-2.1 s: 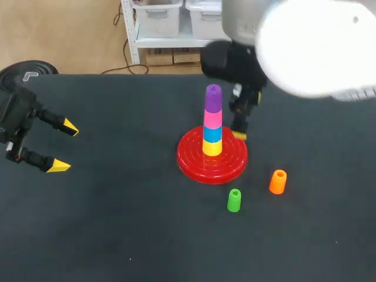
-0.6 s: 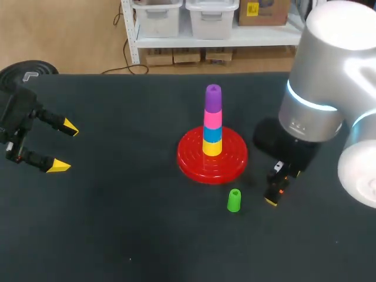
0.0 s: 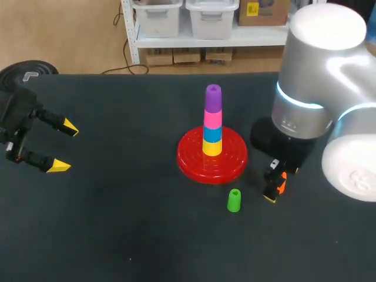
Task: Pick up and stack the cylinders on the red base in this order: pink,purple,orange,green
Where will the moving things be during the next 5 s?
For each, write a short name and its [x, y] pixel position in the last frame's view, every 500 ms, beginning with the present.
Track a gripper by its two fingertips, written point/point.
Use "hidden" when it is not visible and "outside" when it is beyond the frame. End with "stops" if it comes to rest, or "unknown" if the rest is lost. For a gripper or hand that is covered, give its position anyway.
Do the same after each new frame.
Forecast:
orange cylinder: [278, 182] [278, 182] [278, 182] [278, 182] [278, 182] [276, 177] [274, 172] [271, 149] [243, 103] [223, 81] [212, 78]
robot's right gripper: [272, 198]/[291, 172] [272, 203]/[291, 177] [269, 202]/[288, 177] [270, 200]/[290, 175] [272, 196]/[288, 176] [277, 191]/[283, 182] [275, 184]/[281, 176] [274, 155]/[280, 145] [249, 99]/[254, 88] [222, 83]/[226, 73] [216, 82]/[219, 71]

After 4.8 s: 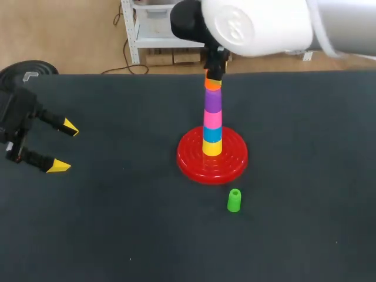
robot's right gripper: [217, 82]/[221, 72] [215, 83]/[218, 73] [219, 89]/[223, 79] [220, 87]/[224, 78] [220, 87]/[223, 78] [218, 87]/[221, 79] [214, 89]/[220, 72] [217, 105]/[229, 75] [223, 156]/[237, 123] [223, 187]/[238, 155] [227, 211]/[241, 180]

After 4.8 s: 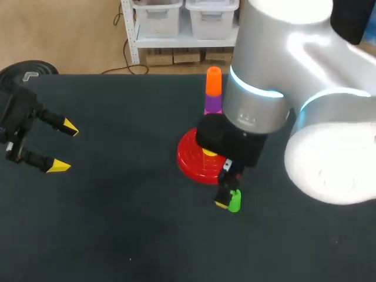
robot's right gripper: [223, 203]/[237, 172] [219, 216]/[236, 185] [224, 219]/[242, 191] [225, 218]/[244, 190] [230, 212]/[241, 197] [234, 209]/[239, 200] [234, 209]/[239, 201] [229, 217]/[243, 197] [226, 217]/[244, 188] [225, 215]/[241, 191] [232, 208]/[237, 200]

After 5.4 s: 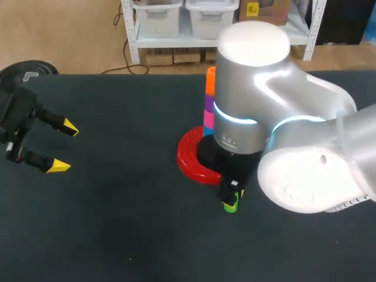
green cylinder: [231, 201] [236, 140] [227, 93] [219, 69] [219, 66] [217, 63] stops
robot's right gripper: [231, 204]/[236, 196] [235, 146]/[240, 136] [224, 76]/[229, 65] [219, 72]/[223, 63] [219, 70]/[224, 62] [218, 66]/[222, 58] [217, 65]/[221, 57] [214, 67]/[218, 59] stops

